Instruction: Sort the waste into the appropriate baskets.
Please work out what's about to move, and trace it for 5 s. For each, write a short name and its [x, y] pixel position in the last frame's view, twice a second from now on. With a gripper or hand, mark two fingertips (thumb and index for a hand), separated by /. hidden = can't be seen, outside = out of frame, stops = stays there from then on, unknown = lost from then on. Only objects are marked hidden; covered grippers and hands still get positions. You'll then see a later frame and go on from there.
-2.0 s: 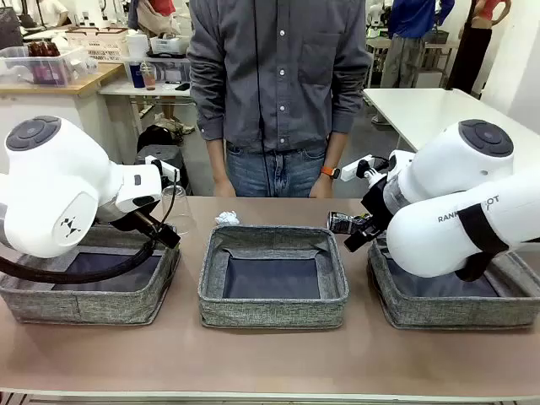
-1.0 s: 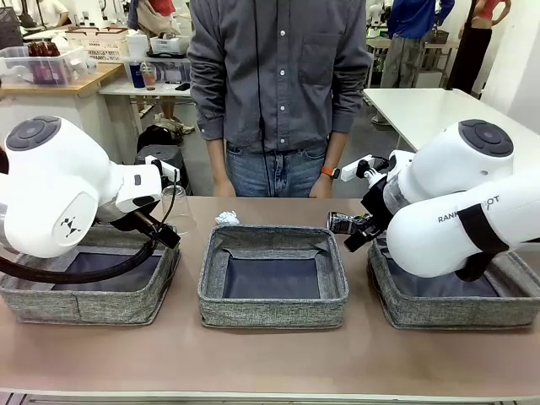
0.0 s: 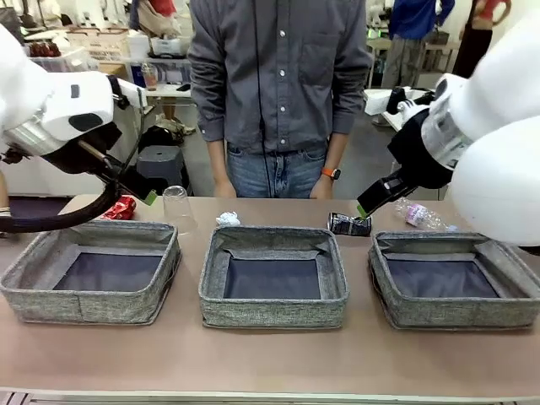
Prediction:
hand on the left: [235, 200]/[228, 208] [235, 200]/[228, 208] [235, 200]/[228, 208] [235, 200]/[229, 208] [251, 191]/[241, 199] [255, 172]/[234, 191] stops
robot's left gripper: [147, 200]/[113, 181] [159, 222]/[138, 210] [50, 180]/[89, 198] [46, 160]/[92, 189] [41, 162]/[86, 188] [40, 162]/[86, 189] [39, 162]/[85, 189] [39, 162]/[85, 189] [56, 155]/[92, 189] [188, 139]/[175, 176] [222, 169]/[188, 181]
robot's right gripper: [399, 192]/[361, 209] [394, 200]/[358, 204] [439, 158]/[442, 119] [438, 159]/[448, 114] [447, 156]/[456, 111] stops

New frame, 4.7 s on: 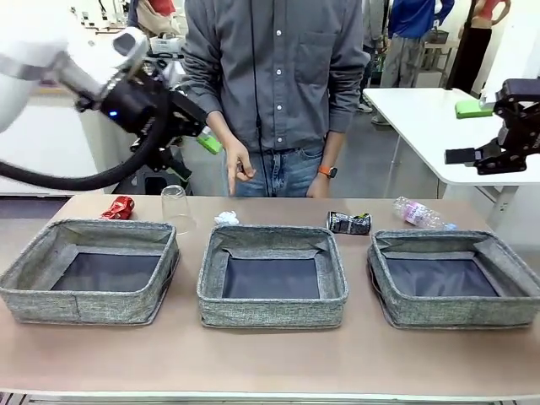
robot's left gripper: [218, 153]/[191, 176] [230, 173]/[196, 181] [230, 174]/[196, 181] [244, 184]/[207, 192] [249, 189]/[213, 195] [250, 201]/[215, 206] [247, 213]/[213, 218] [247, 215]/[214, 219] [249, 214]/[217, 217] [242, 216]/[210, 220] [239, 221]/[208, 225]

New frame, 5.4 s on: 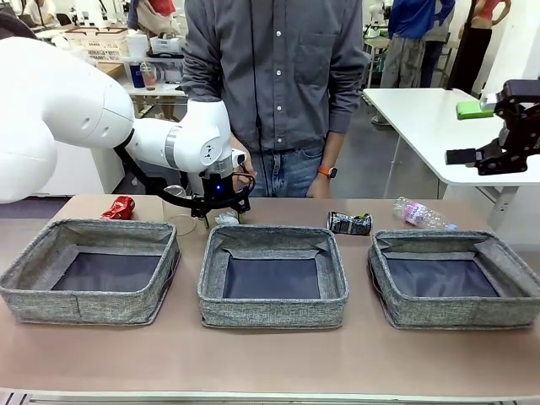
hand on the left: [255, 176]/[235, 196] [256, 176]/[235, 196] [256, 176]/[235, 196] [256, 177]/[235, 196] [255, 177]/[235, 197] [252, 178]/[232, 197] [243, 183]/[225, 200] [241, 185]/[222, 201] [246, 178]/[226, 197] stops
robot's left gripper: [240, 224]/[208, 228] [239, 229]/[212, 232] [235, 233]/[218, 235] [227, 237]/[225, 238] [225, 239]/[225, 239] [226, 239]/[226, 239] [228, 233]/[228, 233] [233, 232]/[209, 232] [233, 231]/[212, 231] [245, 226]/[211, 225] [250, 218]/[216, 219]

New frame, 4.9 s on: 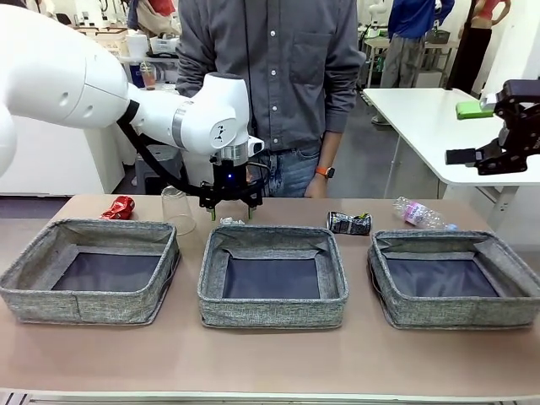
crumpled white tissue: [232, 224] [232, 224] [232, 224] [232, 224] [232, 224] [232, 224] [234, 223] [236, 202] [235, 160] [235, 120] [252, 89]
gray fabric basket: [273, 277] [273, 277] [273, 277] [273, 277] [273, 277] [273, 277] [274, 280] [275, 292] stops
hand on the left: [250, 177]/[229, 197] [251, 178]/[230, 197] [251, 178]/[230, 197] [251, 178]/[231, 197] [252, 178]/[232, 197] [252, 178]/[232, 197] [251, 178]/[232, 197] [244, 184]/[228, 199] [230, 195]/[222, 206] [217, 198]/[209, 208] [214, 198]/[207, 208]
hand on the right: [304, 198]/[310, 208] [304, 198]/[310, 208] [305, 198]/[311, 208] [305, 198]/[311, 208] [305, 198]/[312, 208] [305, 198]/[312, 208] [306, 198]/[312, 208] [305, 198]/[312, 207] [301, 198]/[308, 207] [292, 197]/[300, 207] [291, 197]/[299, 207]
robot's left gripper: [250, 219]/[216, 220] [245, 220]/[211, 220] [247, 224]/[214, 225] [245, 226]/[222, 227] [241, 229]/[227, 229] [235, 229]/[232, 229] [237, 224]/[235, 225] [238, 206]/[235, 206] [236, 160]/[233, 160] [241, 120]/[237, 120] [258, 90]/[254, 91]

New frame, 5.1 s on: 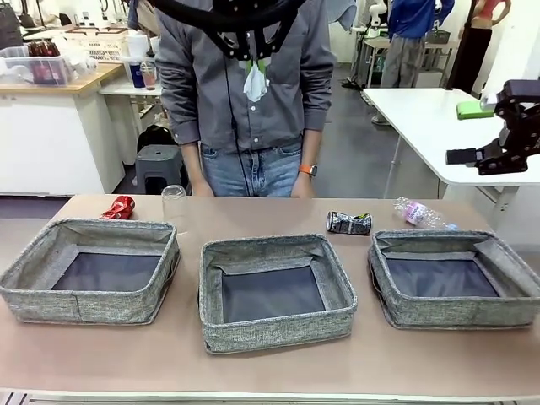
crumpled white tissue: [256, 83] [257, 82] [257, 82] [257, 82] [257, 82] [257, 82] [263, 111] [269, 168] [274, 221] [279, 260] [284, 296]
hand on the left: [213, 198]/[207, 208] [223, 198]/[216, 208] [235, 198]/[228, 208] [245, 192]/[240, 202] [266, 171]/[267, 185] [274, 178]/[258, 202] [273, 181]/[255, 206] stops
hand on the right: [291, 197]/[299, 207] [301, 198]/[308, 207] [314, 199]/[321, 208] stops
robot's left gripper: [261, 84]/[257, 85] [265, 82]/[261, 82] [265, 82]/[261, 82] [265, 82]/[261, 82] [265, 82]/[261, 82] [265, 82]/[261, 82] [269, 107]/[266, 107] [278, 163]/[274, 163] [283, 224]/[280, 224] [302, 231]/[267, 228] [306, 228]/[262, 225]

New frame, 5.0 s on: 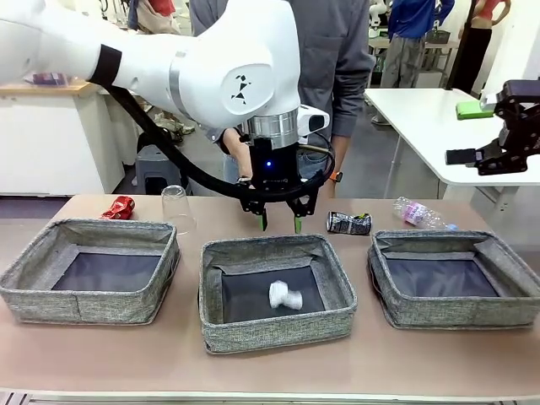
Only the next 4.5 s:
hand on the left: [275, 184]/[258, 208] [275, 184]/[258, 208] [260, 180]/[262, 187] [216, 198]/[210, 208] [209, 198]/[203, 208] [216, 198]/[210, 208] [228, 198]/[221, 208] [233, 198]/[226, 208] stops
hand on the right: [315, 200]/[321, 209] [314, 200]/[321, 209] [310, 199]/[317, 208] [295, 199]/[302, 208] [290, 199]/[297, 208] [295, 197]/[301, 205] [303, 193]/[308, 198] [319, 186]/[328, 193] [340, 179]/[356, 190] [361, 172]/[384, 187]
robot's left gripper: [306, 228]/[262, 225] [310, 225]/[263, 223] [286, 153]/[241, 167] [212, 104]/[180, 136] [159, 112]/[152, 162] [154, 107]/[146, 156] stops

